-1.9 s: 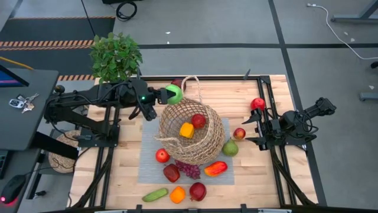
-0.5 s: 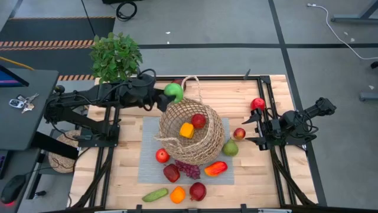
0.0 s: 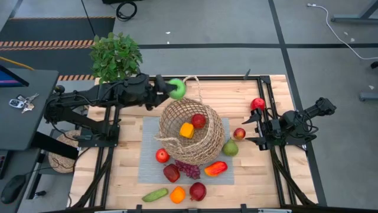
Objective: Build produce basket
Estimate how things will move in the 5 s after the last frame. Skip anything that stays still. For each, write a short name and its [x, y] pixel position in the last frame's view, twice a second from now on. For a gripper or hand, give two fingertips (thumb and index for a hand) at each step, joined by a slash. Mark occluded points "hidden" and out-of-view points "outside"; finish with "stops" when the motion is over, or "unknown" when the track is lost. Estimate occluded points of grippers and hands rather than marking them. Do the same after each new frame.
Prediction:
green apple: [176, 89] [177, 87] [178, 88] [179, 91] [181, 97] [185, 107] [189, 117] [189, 121] stops
robot's left gripper: [171, 94]/[176, 86] [173, 92]/[178, 84] [171, 84]/[179, 93] [173, 81]/[178, 96] [182, 98]/[183, 112] [190, 113]/[182, 123] [192, 121]/[184, 130] [191, 111]/[185, 121] [190, 106]/[183, 119] [188, 94]/[186, 109] [168, 75]/[174, 90]

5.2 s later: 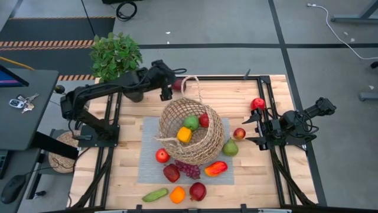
dark red apple: [178, 85] [178, 85] [178, 85] [178, 85] [176, 87] [173, 89] [172, 84] [177, 75] [184, 73] [188, 83] [191, 99]
human hand: outside [163, 206]/[135, 206] [161, 192]/[141, 199] [162, 185]/[146, 198] [161, 186]/[145, 201] [158, 191]/[141, 204] [158, 192]/[139, 205] outside outside outside outside
robot's left gripper: [169, 70]/[174, 85] [176, 77]/[171, 90] [181, 73]/[180, 87] [179, 72]/[182, 85] [181, 78]/[184, 89] [177, 84]/[180, 95] [178, 81]/[180, 90] [180, 66]/[182, 77] [187, 63]/[192, 71] [191, 69]/[196, 78] [199, 93]/[195, 110]

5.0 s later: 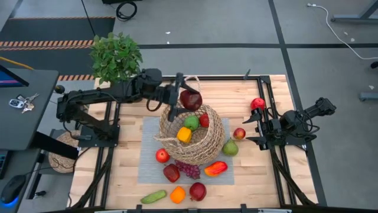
dark red apple: [191, 99] [193, 96] [192, 100] [191, 104] [190, 108] [190, 107] [190, 103] [190, 104] [179, 99] [181, 107] [183, 115]
robot's left gripper: [199, 92]/[195, 109] [200, 98]/[195, 106] [200, 100]/[195, 104] [199, 93]/[196, 111] [196, 99]/[199, 107] [196, 103]/[200, 103] [198, 93]/[196, 111] [198, 94]/[196, 111] [187, 92]/[184, 108] [196, 112]/[186, 119] [198, 114]/[188, 122]

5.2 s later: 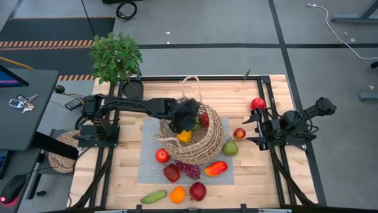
dark red apple: [184, 118] [184, 106] [185, 110] [187, 113] [190, 115] [193, 119] [191, 118] [188, 117] [187, 118] [187, 120] [188, 123]
robot's left gripper: [198, 112]/[189, 122] [197, 101]/[192, 113] [198, 101]/[198, 115] [196, 107]/[197, 121] [197, 111]/[196, 126] [201, 112]/[198, 127] [199, 112]/[193, 127] stops
robot's right gripper: [245, 138]/[242, 124] [245, 138]/[242, 124] [245, 138]/[242, 124] [245, 138]/[242, 124] [249, 135]/[246, 120] [241, 107]/[242, 98] [216, 102]/[218, 93] [190, 111]/[194, 99] [187, 115]/[191, 103] stops

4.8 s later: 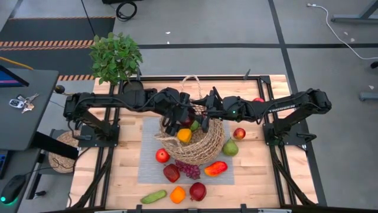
dark red apple: [187, 119] [189, 130] hidden hidden hidden hidden hidden hidden hidden hidden hidden
robot's left gripper: [196, 111]/[191, 126] [198, 109]/[192, 126] [189, 105]/[185, 123] [168, 103]/[164, 122] [156, 106]/[155, 125] [147, 111]/[146, 128] [146, 113]/[146, 128] stops
robot's right gripper: [187, 115]/[191, 103] [187, 115]/[191, 103] [195, 114]/[197, 101] [206, 145]/[201, 132] [208, 152]/[203, 139] [218, 146]/[216, 132] [224, 139]/[221, 125] [240, 126]/[244, 114] [237, 130]/[241, 121] [236, 131]/[242, 123] [237, 133]/[242, 124]

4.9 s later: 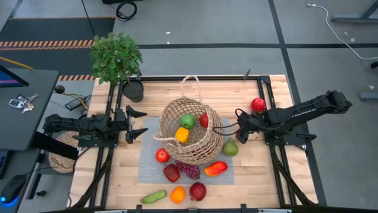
red and yellow apple: [239, 134] [241, 132] [242, 132] [242, 131] [237, 123] [231, 112] [229, 107] [230, 102] [232, 97] stops
robot's right gripper: [236, 132]/[242, 124] [237, 135]/[242, 126] [241, 138]/[246, 128] [240, 136]/[244, 128] [236, 124]/[241, 116] [227, 118]/[229, 107] [226, 116]/[227, 102] [227, 109]/[227, 98] [230, 97]/[229, 89] [228, 101]/[230, 88] [226, 115]/[227, 104]

